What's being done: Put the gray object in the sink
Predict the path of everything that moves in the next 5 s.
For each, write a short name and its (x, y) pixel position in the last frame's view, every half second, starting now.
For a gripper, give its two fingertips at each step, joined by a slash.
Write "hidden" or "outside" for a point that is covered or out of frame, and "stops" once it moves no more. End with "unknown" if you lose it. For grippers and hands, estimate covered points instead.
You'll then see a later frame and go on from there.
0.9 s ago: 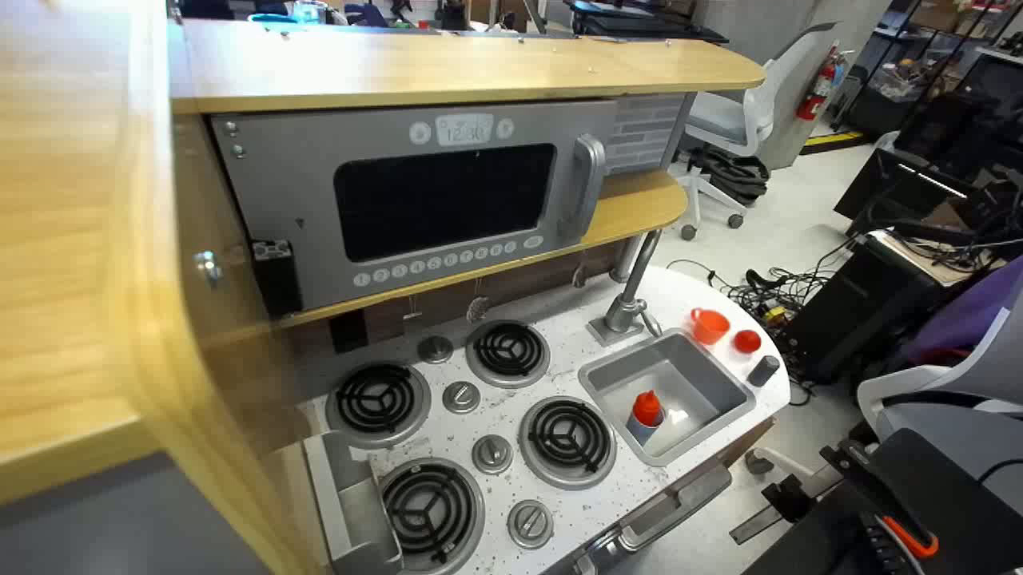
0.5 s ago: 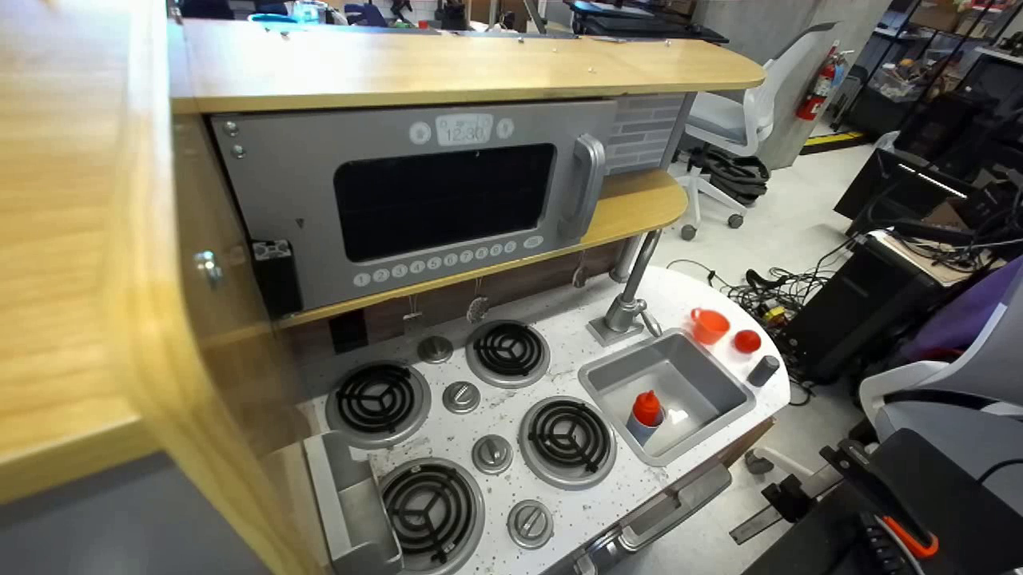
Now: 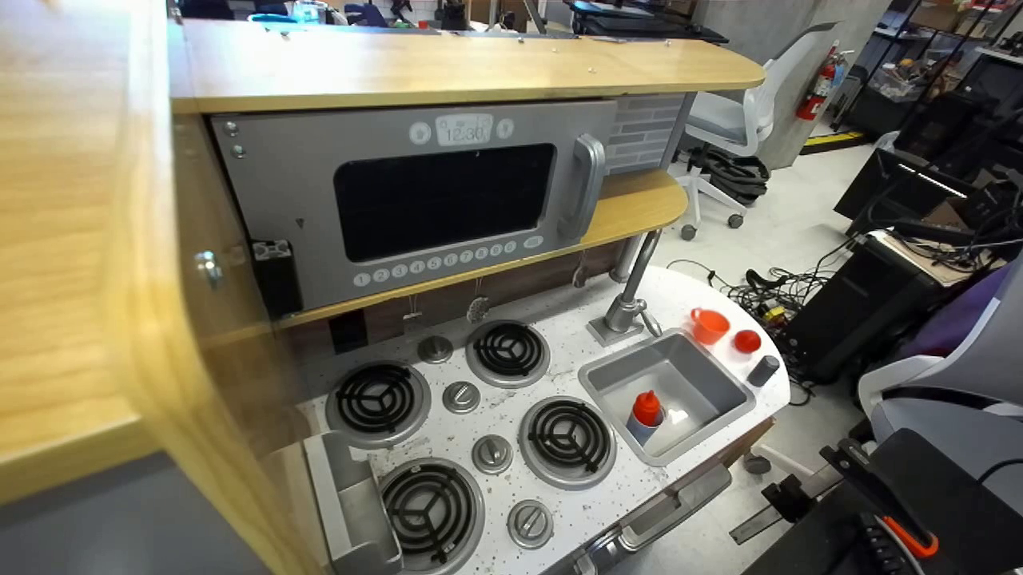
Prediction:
gripper: outside outside outside outside outside (891, 289)/(857, 325) (856, 320)/(822, 354) (855, 310)/(818, 336) (883, 293)/(840, 311) (871, 315)/(829, 331) (851, 346)/(811, 361)

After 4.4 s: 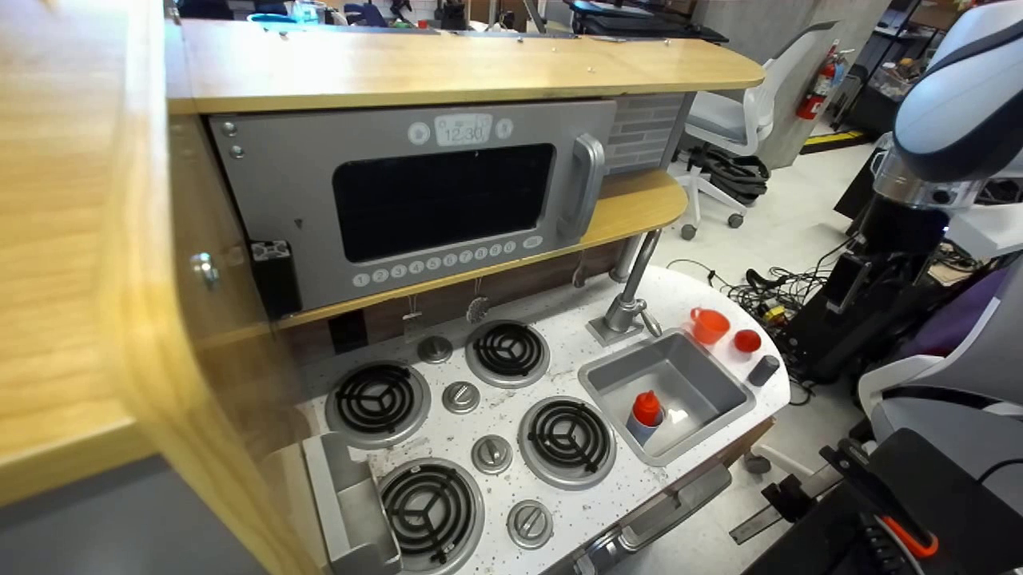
gray cylinder: (762, 371) (762, 371) (762, 371) (762, 371) (762, 371) (761, 370) (755, 368) (730, 369) (704, 374) (696, 387) (691, 393)
gripper: (878, 310)/(835, 325) (854, 342)/(814, 357) (841, 353)/(802, 369) (814, 372)/(778, 389) (795, 370)/(762, 389) (773, 369)/(753, 382) (763, 368)/(752, 375) (733, 367)/(722, 374) (712, 374)/(700, 382) (704, 387)/(693, 395) (697, 391)/(684, 400)

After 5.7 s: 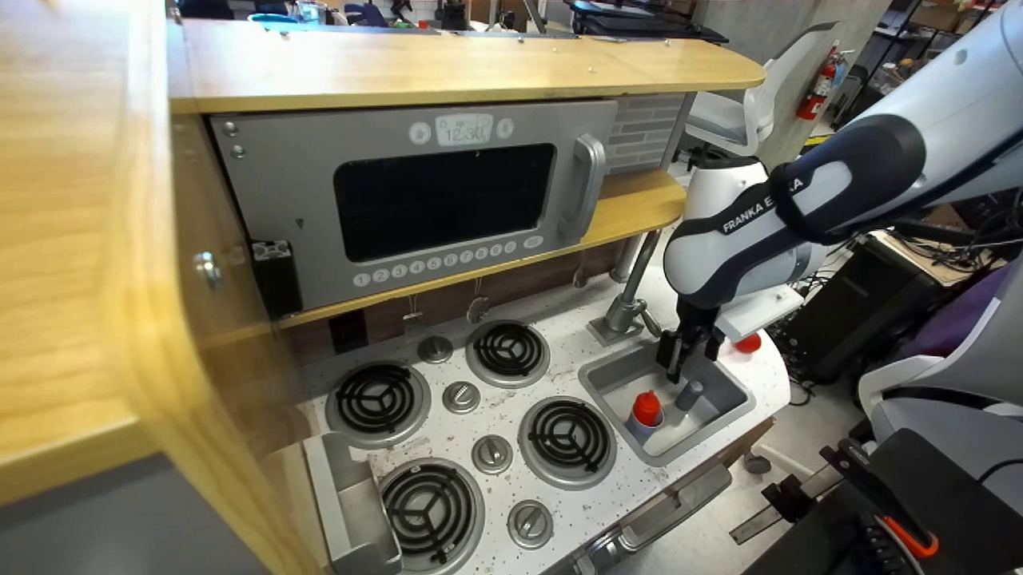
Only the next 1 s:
gripper: (710, 359)/(675, 380) (757, 344)/(715, 356) (837, 308)/(787, 313)

